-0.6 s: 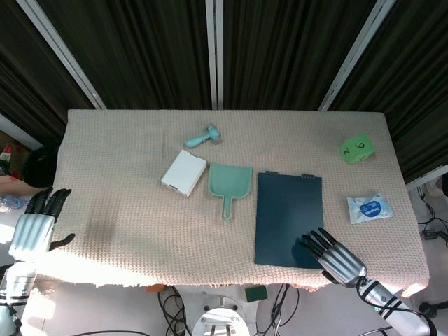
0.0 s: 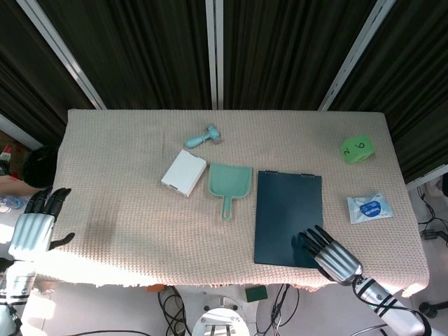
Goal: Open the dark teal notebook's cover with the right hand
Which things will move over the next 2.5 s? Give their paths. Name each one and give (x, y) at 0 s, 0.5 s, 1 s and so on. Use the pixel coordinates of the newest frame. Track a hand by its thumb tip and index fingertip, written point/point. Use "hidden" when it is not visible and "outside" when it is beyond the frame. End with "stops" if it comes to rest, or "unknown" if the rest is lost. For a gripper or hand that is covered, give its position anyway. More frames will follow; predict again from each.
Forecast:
dark teal notebook: (289, 219) (289, 219) (289, 209) (290, 188) (290, 180) (290, 184)
left robot hand: (74, 234)/(71, 189) (72, 234)/(69, 189) (68, 232)/(63, 187) (63, 230)/(56, 185) stops
right robot hand: (316, 266)/(302, 243) (311, 251)/(300, 226) (309, 181)/(307, 170) (311, 117)/(314, 99) (310, 115)/(314, 83) (309, 129)/(310, 94)

